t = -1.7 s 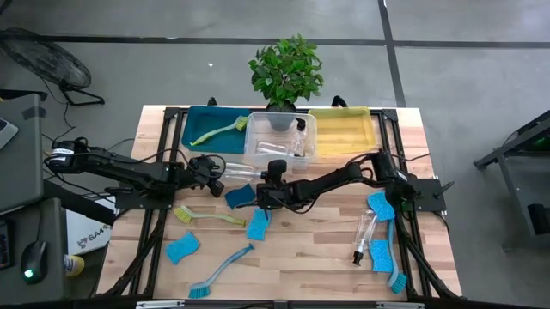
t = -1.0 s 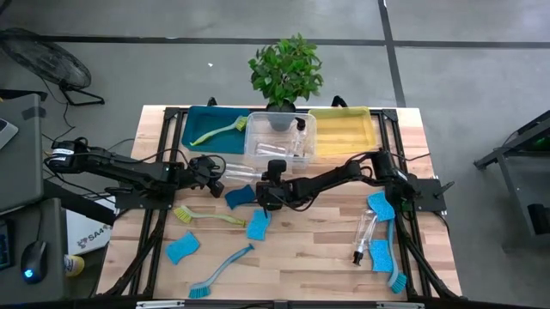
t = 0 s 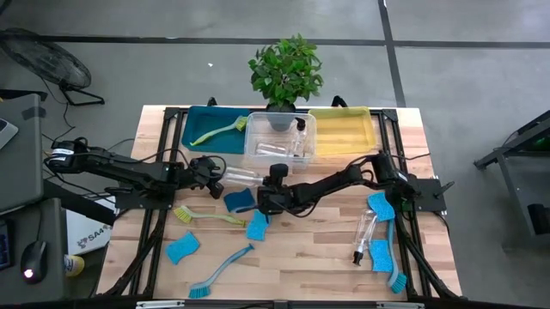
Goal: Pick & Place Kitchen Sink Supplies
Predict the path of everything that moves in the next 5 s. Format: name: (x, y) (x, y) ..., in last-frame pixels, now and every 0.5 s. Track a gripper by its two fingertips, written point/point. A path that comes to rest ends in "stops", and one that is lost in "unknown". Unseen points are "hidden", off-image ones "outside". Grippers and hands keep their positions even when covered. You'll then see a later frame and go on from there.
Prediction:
clear pump bottle: (246, 178) (248, 181) (252, 176) (257, 160) (269, 142) (280, 140) (287, 142) (288, 144) (290, 147) stops
robot's left gripper: (222, 175)/(222, 175) (225, 167)/(225, 167) (218, 160)/(218, 160) (216, 158)/(216, 158) (218, 161)/(218, 161) stops
robot's right gripper: (266, 183)/(267, 177) (270, 182)/(271, 176) (269, 193)/(270, 186) (274, 174)/(276, 166) (292, 145)/(292, 137) (299, 133)/(295, 128) (308, 122)/(302, 119) (314, 126)/(307, 124) (317, 129)/(309, 128) (316, 132)/(308, 131) (316, 136)/(307, 133)

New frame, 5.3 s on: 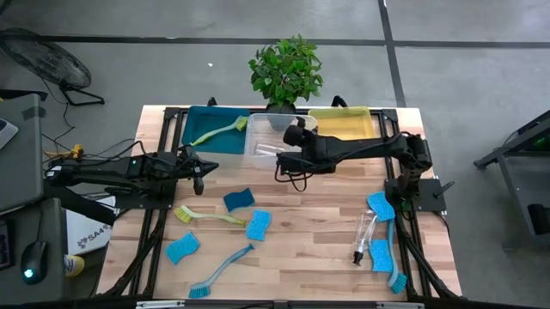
robot's right gripper: (316, 134)/(308, 130) (319, 136)/(310, 129) (328, 134)/(321, 124) (331, 154)/(336, 141) (331, 194)/(337, 182) (343, 240)/(353, 231) (356, 270)/(369, 265) (350, 266)/(364, 264) (349, 256)/(366, 257) (357, 253)/(373, 254) (359, 253)/(374, 254)

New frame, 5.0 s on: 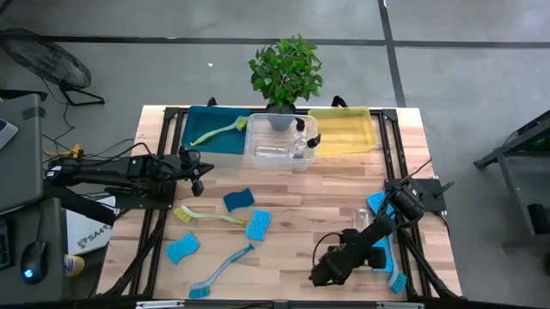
clear pump bottle: (361, 233) (361, 233) (360, 232) (349, 229) (331, 226) (302, 209) (277, 181) (271, 156) (271, 146) (272, 141) (271, 136)
robot's right gripper: (359, 253)/(374, 254) (362, 254)/(374, 254) (366, 252)/(373, 252) (364, 252)/(371, 249) (345, 243)/(350, 238) (321, 224)/(326, 218) (298, 199)/(301, 191) (296, 159)/(298, 151) (299, 128)/(294, 123) (297, 118)/(292, 114) (299, 110)/(294, 106)

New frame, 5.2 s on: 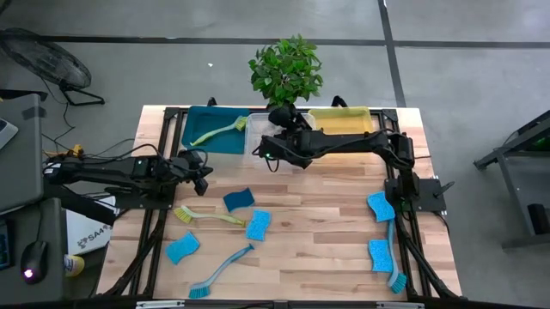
robot's left gripper: (212, 169)/(212, 169) (212, 169)/(212, 169) (212, 169)/(212, 169) (212, 169)/(212, 169) (211, 169)/(211, 169) (211, 169)/(211, 169) (211, 169)/(211, 169) (213, 167)/(213, 167) (217, 165)/(217, 165) (225, 173)/(225, 173) (221, 173)/(221, 173)
robot's right gripper: (299, 112)/(292, 107) (297, 112)/(291, 106) (295, 110)/(291, 104) (301, 106)/(300, 99) (321, 108)/(325, 100) (341, 111)/(351, 102) (339, 142)/(346, 132) (336, 162)/(342, 153) (346, 176)/(352, 168) (342, 182)/(349, 175) (342, 194)/(349, 187)

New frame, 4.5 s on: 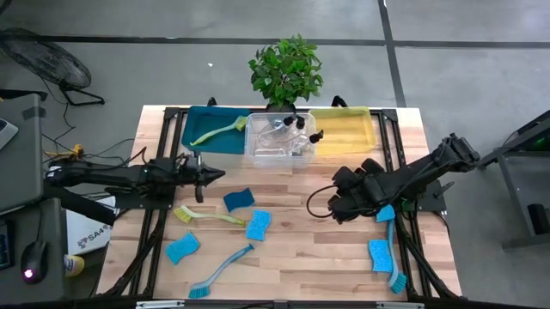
blue sponge: (382, 206) (382, 206) (382, 206) hidden hidden hidden hidden hidden hidden (369, 190) (357, 168)
robot's left gripper: (225, 173)/(225, 173) (221, 173)/(221, 173) (220, 178)/(220, 178) stops
robot's right gripper: (342, 182)/(349, 175) (342, 194)/(349, 187) (360, 205)/(368, 199) (367, 204)/(376, 198) (376, 215)/(388, 207) (377, 219)/(390, 213) (379, 220)/(388, 215) (382, 219)/(384, 218) (379, 219)/(379, 218) (370, 200)/(370, 200) (363, 179)/(363, 179)

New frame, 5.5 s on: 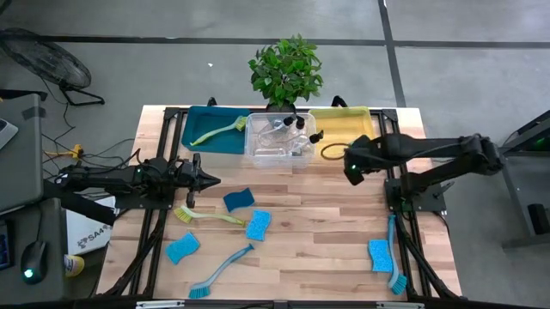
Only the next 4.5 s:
robot's right gripper: (365, 161)/(365, 161) (356, 143)/(356, 143) (349, 132)/(349, 132) (355, 131)/(355, 131) (358, 132)/(358, 132) (358, 134)/(358, 134) (357, 135)/(360, 134) (352, 133)/(361, 131) (354, 134)/(362, 132) (354, 152)/(362, 148)

